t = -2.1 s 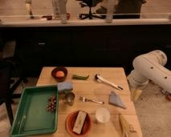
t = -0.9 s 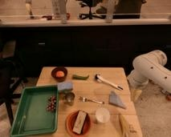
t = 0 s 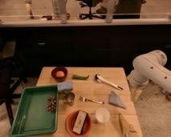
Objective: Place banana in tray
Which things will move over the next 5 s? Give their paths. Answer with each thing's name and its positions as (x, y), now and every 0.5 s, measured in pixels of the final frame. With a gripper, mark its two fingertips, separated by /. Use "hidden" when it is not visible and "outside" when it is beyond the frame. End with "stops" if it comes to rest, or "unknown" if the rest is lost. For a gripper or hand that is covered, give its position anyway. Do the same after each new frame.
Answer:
robot's right gripper: (132, 99)/(127, 80) (132, 100)/(123, 81) (135, 102)/(116, 89) (137, 102)/(115, 92) (136, 106)/(114, 98) (138, 111)/(117, 104) (142, 116)/(120, 111) (140, 118)/(118, 114) (139, 118)/(118, 113) (136, 118)/(116, 112) (136, 121)/(116, 114)

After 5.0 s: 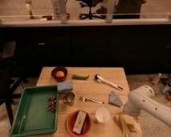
yellow banana: (125, 126) (125, 126) (125, 126) (126, 126) (124, 122) (121, 116) (114, 112) (106, 110) (101, 110) (101, 111) (87, 108)
robot's right gripper: (136, 121)/(116, 114) (135, 123)/(115, 116) (130, 122)/(120, 118) (127, 118)/(126, 118) (127, 114)/(125, 114) (122, 107)/(121, 107) (115, 101)/(114, 101) (107, 101)/(105, 100) (104, 101)/(102, 100) (103, 101)/(102, 101) (90, 100)/(89, 99)

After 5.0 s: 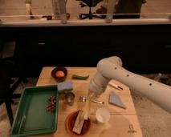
yellow banana: (87, 108) (76, 106) (66, 105) (58, 104) (55, 104) (50, 104) (45, 104) (41, 104) (41, 107) (41, 109) (41, 109)
robot's right gripper: (90, 100)/(89, 99) (78, 96)/(77, 95) (69, 96)/(67, 96) (59, 96)/(58, 96) (57, 96)/(56, 96) (55, 96)/(54, 95) (45, 93)/(44, 93) (39, 97)/(38, 97) (39, 101)/(37, 101) (43, 101)/(36, 101) (48, 100)/(30, 101)

